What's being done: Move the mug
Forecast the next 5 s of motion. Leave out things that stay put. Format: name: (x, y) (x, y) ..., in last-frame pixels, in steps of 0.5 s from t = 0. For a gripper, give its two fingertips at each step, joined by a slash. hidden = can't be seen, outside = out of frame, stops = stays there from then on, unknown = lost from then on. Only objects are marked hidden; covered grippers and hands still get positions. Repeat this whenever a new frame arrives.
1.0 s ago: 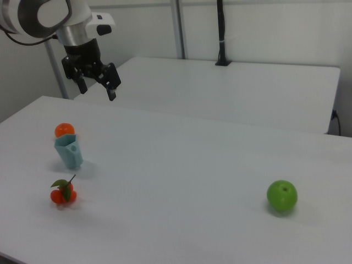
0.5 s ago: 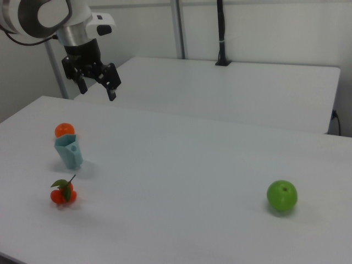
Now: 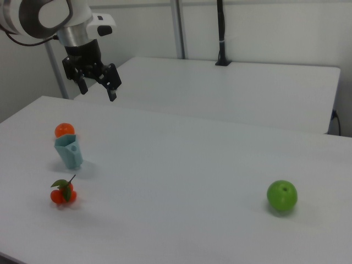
light blue hexagonal mug: (69, 151) (69, 151) (69, 151) (69, 151) (69, 151) (69, 151) (69, 151) (71, 150) (74, 148) (76, 141) (75, 130)
gripper: (113, 99)/(87, 93) (114, 100)/(87, 96) (111, 104)/(81, 106) (92, 112)/(65, 115) (84, 123)/(63, 126) (83, 134)/(65, 138) (84, 145)/(67, 149) (83, 152)/(71, 155) (80, 154)/(74, 155) (80, 153)/(74, 155) (80, 146)/(74, 147)

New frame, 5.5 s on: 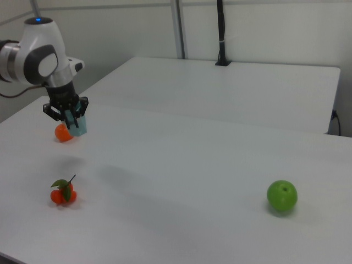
light blue hexagonal mug: (75, 118) (79, 107) (96, 126) (115, 149) (134, 172) (138, 178) (141, 184) stops
gripper: (77, 126)/(70, 128) (77, 114)/(70, 115) (92, 125)/(85, 125) (115, 154)/(107, 154) (129, 181)/(122, 181) (137, 196)/(130, 195) (137, 198)/(130, 197) (143, 198)/(124, 196) (141, 172)/(112, 167) (111, 119)/(87, 112) (111, 110)/(89, 101)

